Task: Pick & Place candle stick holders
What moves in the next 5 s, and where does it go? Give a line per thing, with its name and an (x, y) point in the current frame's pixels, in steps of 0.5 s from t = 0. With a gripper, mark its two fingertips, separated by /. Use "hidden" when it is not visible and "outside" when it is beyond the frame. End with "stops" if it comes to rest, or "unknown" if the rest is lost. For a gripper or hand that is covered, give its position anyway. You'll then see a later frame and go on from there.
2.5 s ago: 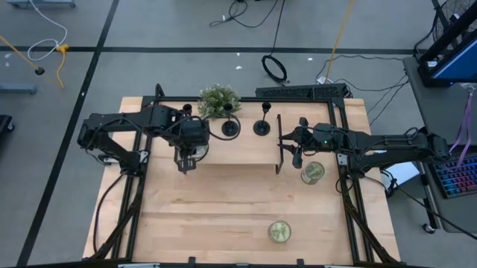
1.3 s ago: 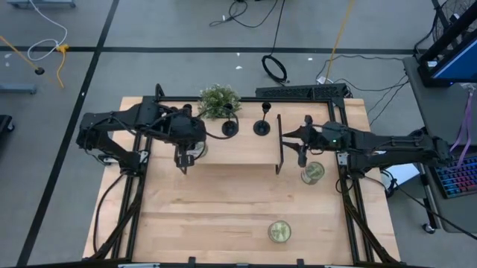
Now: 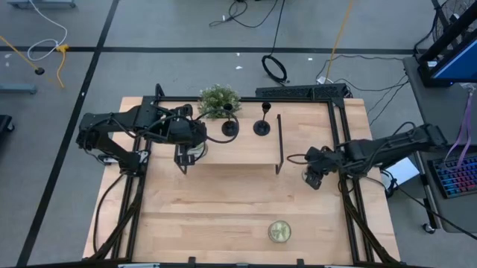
green candle jar: (312, 173) (310, 170) (306, 190) (289, 202) (276, 181) (268, 154) (270, 148) stops
robot's left gripper: (199, 135)/(199, 138) (199, 135)/(199, 138) (199, 135)/(199, 138) (199, 135)/(199, 138) (202, 135)/(202, 138) (202, 135)/(202, 138) (202, 135)/(202, 138) (202, 135)/(202, 138) (202, 135)/(202, 138) (211, 144)/(211, 146) (229, 169)/(229, 171)
robot's right gripper: (305, 172)/(308, 168) (306, 172)/(306, 171) (308, 189)/(308, 189) (301, 209)/(301, 209) (287, 192)/(287, 192) (272, 159)/(272, 158) (273, 152)/(273, 151) (269, 152)/(268, 150) (268, 151)/(267, 149) (277, 159)/(276, 156) (288, 183)/(287, 180)

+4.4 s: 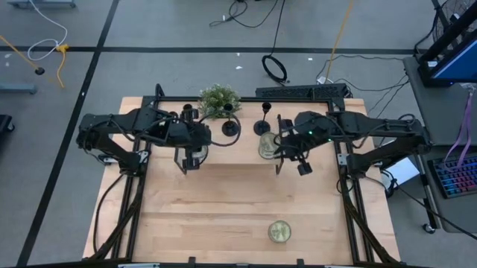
green candle jar: (279, 232) (279, 232) (279, 232) (279, 232) (279, 232) (279, 232) (282, 230) (281, 224) (265, 210) (252, 196) (254, 194)
robot's left gripper: (207, 139)/(207, 142) (226, 164)/(226, 166) (235, 189)/(235, 192) (232, 199)/(231, 202) (231, 200)/(230, 203) (231, 200)/(231, 202) (231, 200)/(231, 203) (231, 200)/(231, 203) (231, 200)/(230, 202) (232, 197)/(231, 199) (232, 196)/(232, 199)
robot's right gripper: (274, 156)/(273, 154) (288, 177)/(287, 174) (288, 212)/(287, 209) (281, 219)/(280, 217) (284, 219)/(283, 216) (282, 223)/(281, 220) (281, 224)/(280, 221) (277, 214)/(277, 214) (256, 189)/(256, 189) (252, 181)/(252, 181) (254, 182)/(254, 181)

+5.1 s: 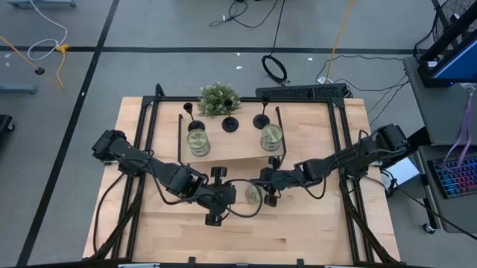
green candle jar: (255, 194) (256, 196) (257, 197) (255, 196) (253, 196) (248, 191) (239, 171) (236, 158) (233, 145) (233, 145) (233, 141)
robot's left gripper: (232, 196)/(232, 199) (233, 196)/(233, 199) (253, 207)/(250, 215) (258, 198)/(257, 204) (254, 200)/(253, 204) (251, 204)/(251, 205) (239, 176)/(239, 176) (235, 150)/(234, 150) (232, 150)/(232, 151) (232, 147)/(232, 150) (224, 133)/(223, 137)
robot's right gripper: (254, 182)/(254, 181) (254, 186)/(255, 182) (264, 193)/(264, 187) (279, 197)/(279, 192) (282, 196)/(282, 192) (280, 197)/(280, 192) stops

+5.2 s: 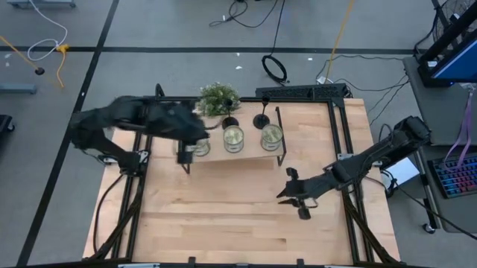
robot's left gripper: (211, 134)/(211, 136) (188, 151)/(188, 152) (184, 160)/(183, 161) (172, 148)/(172, 148) (174, 156)/(174, 156) (183, 161)/(183, 161) (186, 159)/(186, 160) (187, 159)/(187, 159) (185, 155)/(185, 157) stops
robot's right gripper: (277, 202)/(277, 197) (301, 188)/(299, 182) (306, 183)/(304, 178) (304, 173)/(303, 168) (301, 164)/(300, 159) (300, 162)/(300, 157) stops

